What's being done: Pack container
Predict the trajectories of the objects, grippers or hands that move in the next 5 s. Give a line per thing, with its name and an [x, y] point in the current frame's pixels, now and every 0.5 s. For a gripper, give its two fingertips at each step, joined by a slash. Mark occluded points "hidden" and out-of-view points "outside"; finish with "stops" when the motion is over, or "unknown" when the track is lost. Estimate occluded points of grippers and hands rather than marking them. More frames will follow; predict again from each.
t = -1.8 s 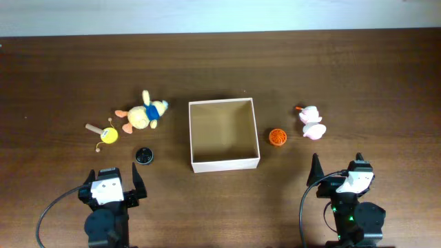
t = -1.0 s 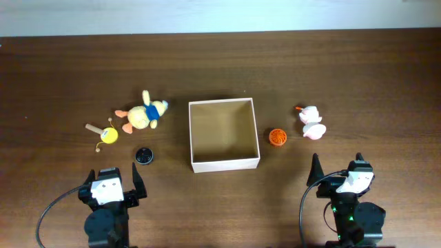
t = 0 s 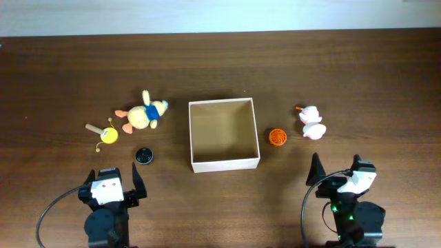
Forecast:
robot's right gripper: [315, 155]/[349, 157] [314, 156]/[348, 159] [316, 131]/[352, 136] [296, 123]/[325, 128] [269, 135]/[296, 136] [271, 134]/[299, 131] [267, 138]/[294, 134] [265, 140]/[289, 136] [267, 142]/[288, 139] [273, 141]/[283, 140] [276, 140]/[286, 138]

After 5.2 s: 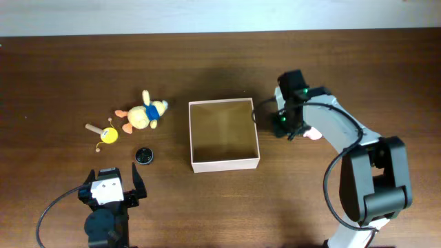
robot's right gripper: [277, 132]/[286, 130] [280, 99]/[290, 97] [251, 99]/[262, 96] [236, 107]/[246, 103] [233, 113]/[243, 110] [232, 113]/[243, 110] [228, 112]/[244, 107] [207, 102]/[225, 95] [248, 76]/[271, 70] [299, 99]/[323, 98] [293, 121]/[317, 122]

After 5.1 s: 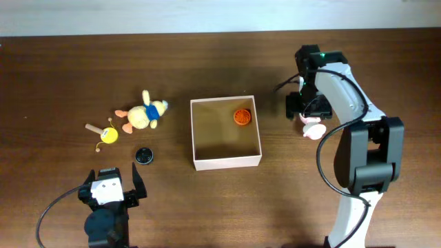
white and pink toy duck: [311, 123] [311, 123] [312, 123] [313, 124] [313, 117] [305, 88] [252, 94] [223, 122] [224, 139] [226, 148] [226, 149]
robot's right gripper: [292, 118]/[316, 119] [291, 116]/[314, 116] [301, 123]/[321, 124] [311, 126]/[314, 126] [314, 119]/[314, 119] [307, 82]/[307, 82] [246, 97]/[246, 97] [222, 126]/[222, 126] [224, 144]/[224, 144] [226, 155]/[226, 155] [225, 155]/[225, 155]

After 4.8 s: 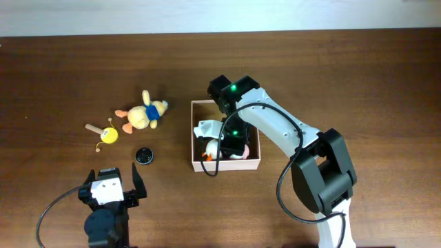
white and pink toy duck: [226, 149] [225, 149] [223, 149] [219, 150] [215, 151] stops
robot's left gripper: [95, 172]/[132, 165] [95, 172]/[132, 165] [95, 172]/[132, 165] [95, 172]/[132, 165] [95, 172]/[132, 165] [95, 172]/[132, 165] [95, 172]/[132, 165] [91, 171]/[129, 162] [82, 154]/[120, 142] [117, 108]/[148, 100] [136, 141]/[163, 128]
robot's right gripper: [225, 156]/[225, 156] [225, 155]/[225, 154] [224, 159]/[225, 151] [224, 160]/[225, 150] [223, 158]/[224, 148] [219, 88]/[238, 61] [314, 50]/[350, 47] [355, 66]/[389, 77] stops

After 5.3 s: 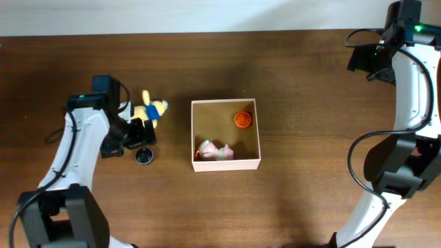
black round disc: [144, 156] [144, 156] [144, 156] [144, 155] [146, 152] [145, 143] hidden hidden hidden hidden hidden
robot's left gripper: [122, 153]/[154, 144] [125, 152]/[157, 145] [129, 159]/[160, 151] [137, 163]/[159, 158] [142, 159]/[157, 155] [140, 147]/[156, 143] [140, 98]/[158, 94] [189, 93]/[208, 94] [214, 117]/[230, 121] [216, 117]/[232, 121] [216, 122]/[231, 126]

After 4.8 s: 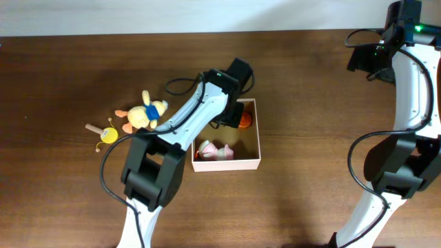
robot's left gripper: [217, 118]/[232, 122] [214, 122]/[233, 127] [210, 125]/[232, 130] [215, 85]/[240, 90] [134, 77]/[160, 73] [106, 88]/[133, 81] [103, 112]/[124, 99] [101, 135]/[115, 117] [99, 144]/[110, 126] [95, 140]/[102, 126] [98, 134]/[100, 130]

